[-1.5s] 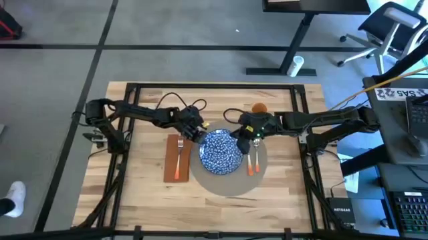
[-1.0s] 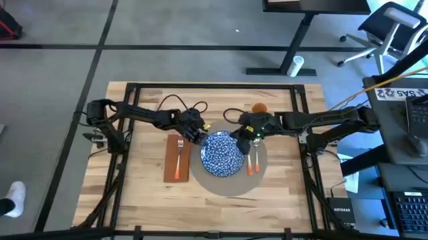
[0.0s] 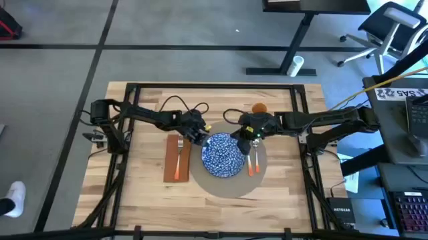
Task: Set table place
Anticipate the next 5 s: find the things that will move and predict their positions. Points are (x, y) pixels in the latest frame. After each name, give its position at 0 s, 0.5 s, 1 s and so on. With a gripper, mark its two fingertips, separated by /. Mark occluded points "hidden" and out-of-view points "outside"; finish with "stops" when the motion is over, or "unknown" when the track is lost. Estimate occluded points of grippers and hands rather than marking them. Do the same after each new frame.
left gripper: (209, 144)/(206, 147) (208, 145)/(205, 148) (208, 146)/(204, 148) (207, 147)/(203, 149) (207, 146)/(202, 151) (207, 146)/(201, 152) (206, 144)/(201, 151) (205, 140)/(202, 145) (205, 129)/(203, 131) stops
right gripper: (230, 134)/(231, 136) (230, 134)/(231, 136) (230, 134)/(231, 136) (230, 135)/(231, 137) (230, 135)/(231, 137) (230, 135)/(231, 137) (230, 134)/(231, 136) (230, 132)/(231, 134) (234, 127)/(234, 129) (244, 120)/(245, 122) (250, 118)/(251, 120)

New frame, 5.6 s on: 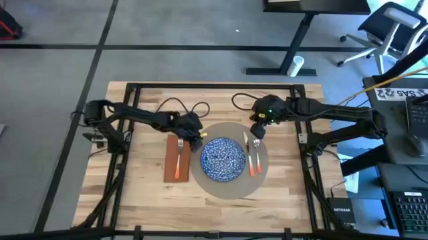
right gripper: (249, 117)/(250, 119) (249, 117)/(250, 119) (249, 117)/(250, 119) (249, 118)/(250, 120) (246, 122)/(247, 124) (235, 138)/(238, 140) (236, 151)/(239, 152) (236, 153)/(240, 154) (237, 154)/(240, 155) stops

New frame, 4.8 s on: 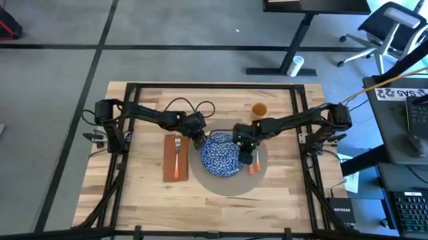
left gripper: (204, 143)/(201, 145) (204, 143)/(201, 145) (204, 143)/(201, 145) (204, 143)/(202, 145) (203, 143)/(201, 145) (202, 143)/(199, 145) (199, 142)/(197, 144) (189, 147)/(186, 149) (187, 148)/(185, 150) (189, 148)/(186, 150) (193, 144)/(190, 146)
right gripper: (241, 154)/(243, 155) (237, 154)/(241, 155) (240, 155)/(243, 155) (242, 155)/(244, 155) (243, 155)/(245, 155) (243, 155)/(245, 155) (240, 153)/(243, 153) (236, 149)/(240, 150) (235, 149)/(239, 149) (235, 149)/(239, 149) (235, 145)/(239, 145)

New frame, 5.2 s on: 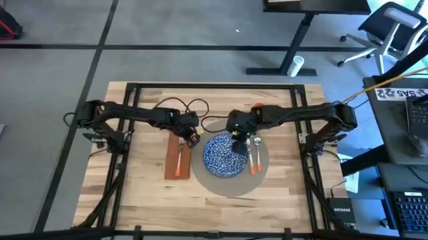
orange cup: (259, 113) (259, 113) (259, 113) hidden hidden hidden hidden (264, 122) stops
left gripper: (195, 141)/(192, 143) (195, 143)/(193, 145) (196, 145)/(193, 147) (196, 145)/(193, 147) (196, 145)/(193, 147) (196, 145)/(193, 147) (196, 145)/(193, 147) (197, 143)/(195, 145) (207, 127)/(206, 129) (210, 125)/(209, 127) (187, 130)/(187, 132)
right gripper: (235, 142)/(239, 143) (245, 128)/(249, 129) (254, 113)/(259, 115) (257, 119)/(262, 120) (260, 121)/(264, 122) (260, 122)/(265, 123) (261, 122)/(265, 123) (261, 120)/(265, 121) (262, 113)/(265, 116) (249, 115)/(250, 117) (260, 125)/(261, 127)

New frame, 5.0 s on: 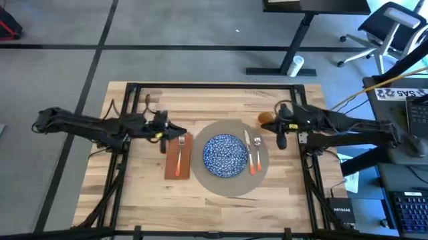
left gripper: (187, 130)/(187, 132) (177, 136)/(177, 138) (167, 142)/(167, 144) (163, 149)/(162, 151) (160, 157)/(159, 159) (158, 160)/(157, 162) stops
right gripper: (260, 125)/(261, 127) (260, 129)/(261, 131) (261, 133)/(261, 135) (262, 137)/(262, 139) (263, 141)/(264, 143) stops

